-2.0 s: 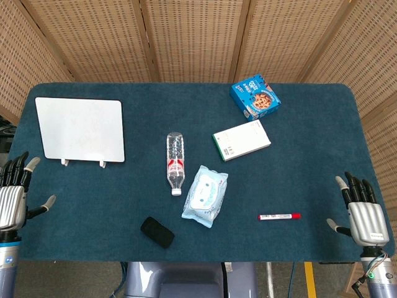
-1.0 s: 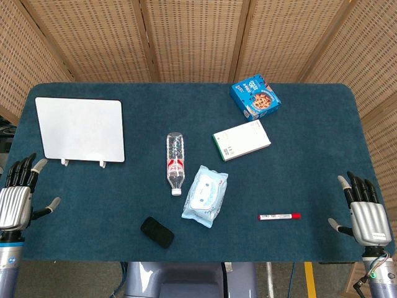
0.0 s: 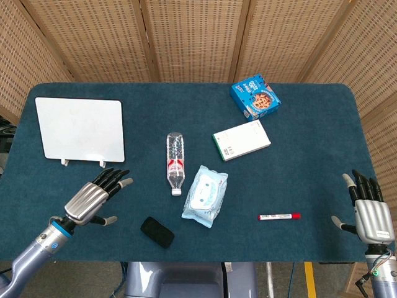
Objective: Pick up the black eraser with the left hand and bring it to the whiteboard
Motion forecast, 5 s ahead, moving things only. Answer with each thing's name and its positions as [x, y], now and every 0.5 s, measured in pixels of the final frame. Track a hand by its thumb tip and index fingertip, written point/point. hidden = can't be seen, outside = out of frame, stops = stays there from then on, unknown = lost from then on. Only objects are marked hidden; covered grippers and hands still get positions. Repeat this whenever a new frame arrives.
black eraser: [158, 232] [158, 232] [158, 232] [158, 232] [158, 232] [158, 232] [158, 232] [158, 231] [156, 226] [140, 204] [105, 170]
left robot hand: [115, 219]/[131, 180] [126, 228]/[144, 196] [132, 236]/[150, 210] [138, 239]/[155, 216] [142, 240]/[158, 218] [145, 242]/[160, 220] [148, 240]/[162, 220] [150, 237]/[163, 220] [148, 232]/[160, 215] [131, 212]/[140, 193] [97, 178]/[102, 159]
right robot hand: [333, 217]/[344, 175] [335, 216]/[347, 174] [338, 215]/[352, 172] [343, 213]/[359, 171] [344, 212]/[362, 171] stops

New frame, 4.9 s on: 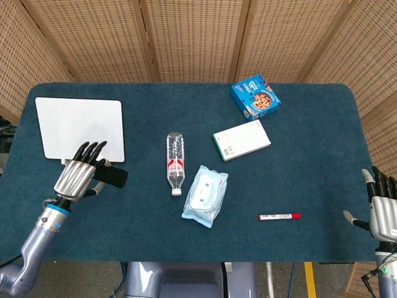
black eraser: [110, 175] [86, 151] [81, 138] [81, 136] [82, 134] [85, 133] [84, 136] stops
left robot hand: [102, 184]/[109, 165] [79, 160]/[81, 141] [74, 148]/[76, 129] [75, 145]/[77, 127] [76, 143]/[78, 125] [79, 142]/[81, 123] [78, 145]/[80, 127] [79, 146]/[79, 127] [78, 147]/[78, 120] [76, 147]/[77, 115] [78, 147]/[78, 115]
right robot hand: [345, 212]/[363, 170] [344, 212]/[362, 170] [344, 212]/[362, 170] [342, 213]/[359, 171] stops

